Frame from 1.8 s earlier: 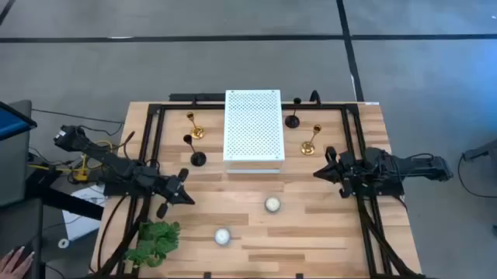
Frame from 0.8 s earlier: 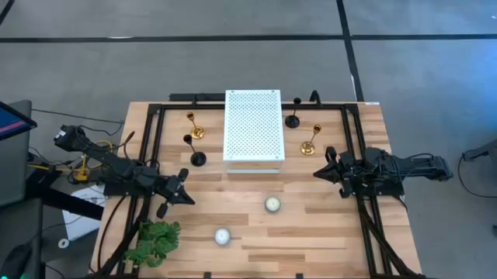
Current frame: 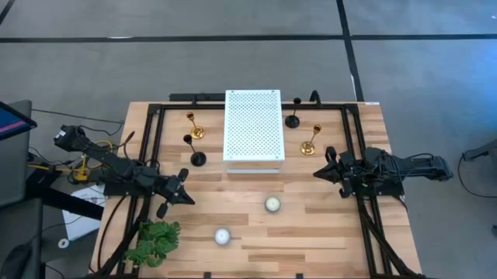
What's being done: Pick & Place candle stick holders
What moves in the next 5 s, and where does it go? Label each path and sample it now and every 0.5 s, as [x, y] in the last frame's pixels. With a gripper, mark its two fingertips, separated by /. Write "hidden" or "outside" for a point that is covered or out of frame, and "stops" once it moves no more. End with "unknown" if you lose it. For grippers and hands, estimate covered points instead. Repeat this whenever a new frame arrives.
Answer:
left gripper: [195, 204]/[195, 202] [195, 204]/[195, 202] [194, 202]/[194, 200] [193, 200]/[193, 199] [190, 196]/[190, 195] [190, 194]/[190, 192] [191, 188]/[191, 186] [192, 179]/[192, 178] [196, 175]/[196, 174] [207, 169]/[207, 167] [207, 167]/[207, 166]
right gripper: [313, 175]/[313, 174] [313, 175]/[313, 174] [313, 175]/[313, 174] [313, 175]/[313, 174] [313, 175]/[313, 174] [313, 175]/[313, 173] [316, 171]/[316, 169] [322, 164]/[322, 162] [327, 154]/[327, 153] [338, 139]/[338, 138] [325, 146]/[325, 145]

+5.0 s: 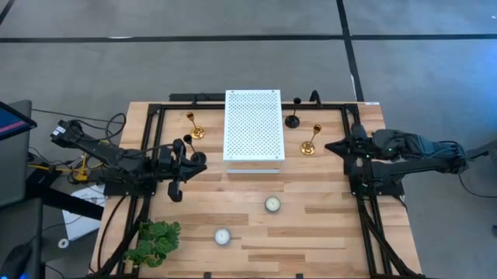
right gripper: [325, 146]/[325, 145] [321, 150]/[321, 149] [319, 148]/[319, 147] [317, 146]/[318, 144] [318, 145]/[320, 142] [337, 136]/[339, 131] [339, 130]/[342, 127] [327, 140]/[329, 137] [322, 146]/[326, 139] [318, 141]/[323, 133] [308, 138]/[313, 130]

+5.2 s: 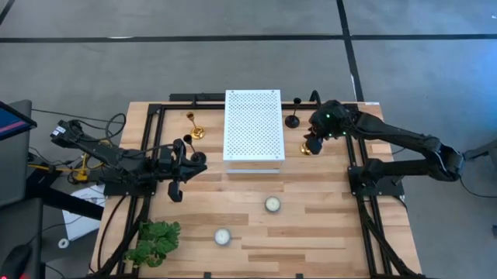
gold candlestick holder: [310, 140] [305, 140] [306, 138] [300, 130] [292, 119] [279, 95] [275, 92] [277, 95] [276, 96] [271, 95] [275, 98]
right gripper: [304, 136]/[308, 129] [306, 138]/[309, 133] [309, 136]/[311, 132] [301, 128]/[304, 124] [292, 119]/[294, 115] [278, 95]/[280, 91] [273, 91]/[275, 88] [271, 91]/[273, 87] [269, 90]/[271, 85] [264, 89]/[266, 83] [258, 88]/[261, 78]

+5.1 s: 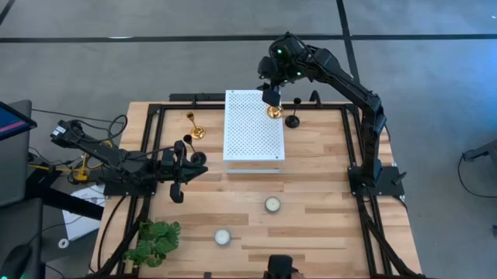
gold candlestick holder: [276, 99] [276, 99] [276, 99] [276, 99] [276, 99] [276, 99] [276, 99] [276, 100] [274, 101] [277, 92] [270, 87]
right gripper: [256, 88]/[259, 78] [253, 80]/[257, 68] [280, 89]/[283, 79] [307, 99]/[310, 90] [315, 108]/[318, 101] [297, 118]/[298, 112] [282, 113]/[284, 107] [273, 103]/[278, 97] [272, 98]/[275, 95] [276, 90]/[277, 87] [268, 85]/[269, 83]

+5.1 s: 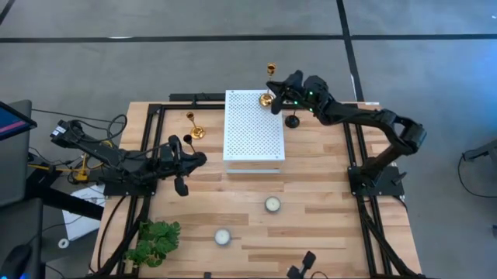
right gripper: [266, 84]/[267, 82] [271, 85]/[275, 80] [277, 86]/[283, 78] [288, 95]/[294, 87] [306, 117]/[310, 112] [311, 130]/[315, 127] [308, 135]/[311, 132] [303, 129]/[311, 124] [294, 125]/[301, 122] [289, 116]/[295, 113] [291, 113]/[296, 110]

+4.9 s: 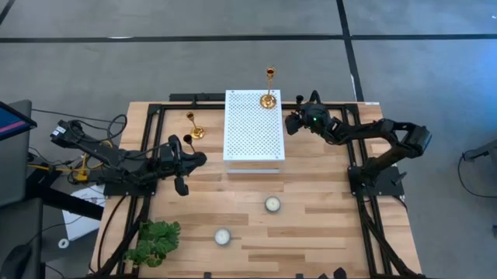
black candlestick holder: [295, 112] [293, 113] [293, 113] [293, 113] [293, 114] [292, 115] [301, 113] [306, 98] [283, 107] [271, 112] [268, 113]
right gripper: [290, 113]/[296, 110] [291, 114]/[297, 110] [293, 113]/[297, 108] [294, 112]/[297, 105] [292, 112]/[295, 106] [291, 112]/[293, 108] [300, 111]/[302, 108] [306, 95]/[308, 92] [281, 105]/[283, 102] [270, 109]/[272, 106] [266, 109]/[268, 107]

